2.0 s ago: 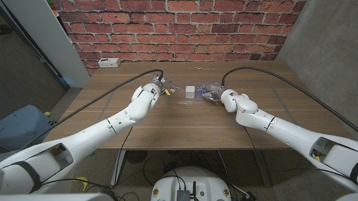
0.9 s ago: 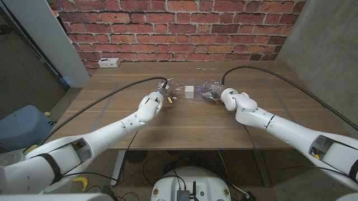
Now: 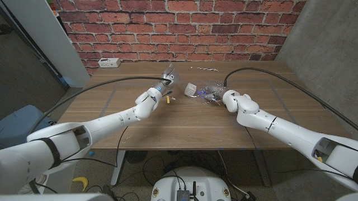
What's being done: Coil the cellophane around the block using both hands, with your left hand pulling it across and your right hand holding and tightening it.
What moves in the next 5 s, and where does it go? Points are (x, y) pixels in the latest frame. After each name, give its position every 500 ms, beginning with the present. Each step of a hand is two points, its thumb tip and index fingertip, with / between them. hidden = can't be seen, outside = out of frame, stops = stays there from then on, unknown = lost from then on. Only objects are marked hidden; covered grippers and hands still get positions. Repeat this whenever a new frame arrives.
small white block: (191, 90) (192, 90) (194, 91) (198, 91) (201, 91) (202, 92) (203, 92) (204, 92) (205, 92) (207, 94) (208, 96)
clear cellophane sheet: (191, 89) (196, 90) (199, 91) (204, 91) (208, 92) (211, 92) (213, 92) (215, 92) (216, 92) (218, 93) (220, 95)
left robot hand: (175, 96)/(172, 65) (176, 91)/(185, 61) (187, 85)/(195, 62) (197, 84)/(205, 63) (203, 84)/(212, 66) (205, 84)/(214, 66) (207, 84)/(214, 67) (209, 84)/(214, 68) (211, 85)/(214, 69) (214, 86)/(216, 69) (217, 85)/(216, 64)
right robot hand: (204, 97)/(199, 92) (206, 98)/(201, 92) (207, 99)/(202, 93) (209, 98)/(204, 93) (211, 96)/(209, 90) (217, 91)/(216, 84) (223, 88)/(224, 80) (229, 85)/(232, 76) (234, 83)/(239, 72) (237, 81)/(244, 69) (237, 80)/(244, 67)

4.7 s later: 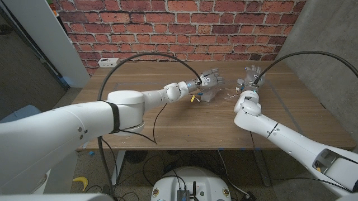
left robot hand: (215, 86)/(217, 69) (218, 84)/(215, 60) (219, 84)/(215, 56) (220, 85)/(216, 55) (220, 85)/(216, 55) (221, 85)/(217, 56) (220, 86)/(217, 56) (221, 84)/(217, 54) (225, 80)/(216, 52) (224, 78)/(216, 56) (220, 76)/(217, 64)
right robot hand: (238, 80)/(246, 68) (237, 80)/(243, 66) (236, 83)/(237, 68) (234, 88)/(232, 76) (231, 90)/(228, 80) (227, 91)/(224, 81) (224, 90)/(224, 78) (224, 87)/(226, 75) (225, 86)/(226, 73) (226, 86)/(227, 73) (228, 87)/(229, 74)

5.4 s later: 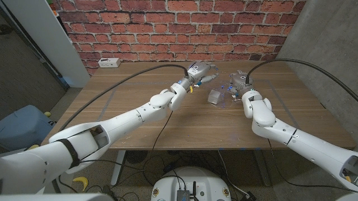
small white block: (214, 97) (216, 97) (219, 98) (221, 99) (222, 98) (223, 98) (223, 97) (224, 97) (224, 97) (223, 97) (220, 96)
clear cellophane sheet: (223, 97) (224, 96) (226, 97) (228, 98) (230, 98) stops
left robot hand: (216, 75)/(218, 70) (214, 86)/(217, 79) (215, 94)/(219, 87) (217, 101)/(222, 92) (217, 103)/(223, 93) (217, 104)/(224, 93) (218, 103)/(224, 93) (219, 102)/(225, 92) (220, 101)/(225, 92) (219, 102)/(225, 92) (216, 100)/(224, 91)
right robot hand: (230, 88)/(231, 75) (230, 90)/(232, 77) (231, 90)/(233, 77) (232, 90)/(234, 77) (237, 91)/(238, 79) (244, 92)/(242, 80) (248, 87)/(246, 77) (249, 79)/(250, 70) (251, 70)/(254, 64) (251, 67)/(256, 61) (251, 67)/(256, 61)

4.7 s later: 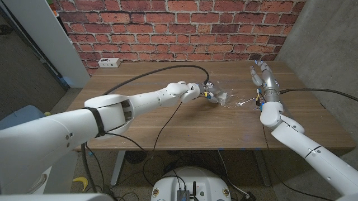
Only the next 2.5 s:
small white block: (222, 98) (219, 95) (218, 89) (216, 91) (213, 93) (212, 93)
clear cellophane sheet: (233, 99) (232, 97) (228, 93) (226, 95) (224, 97) (224, 97)
left robot hand: (218, 102)/(225, 93) (215, 98)/(223, 90) (217, 89)/(221, 78) (220, 84)/(219, 70) (220, 76)/(216, 63) (214, 66)/(210, 55)

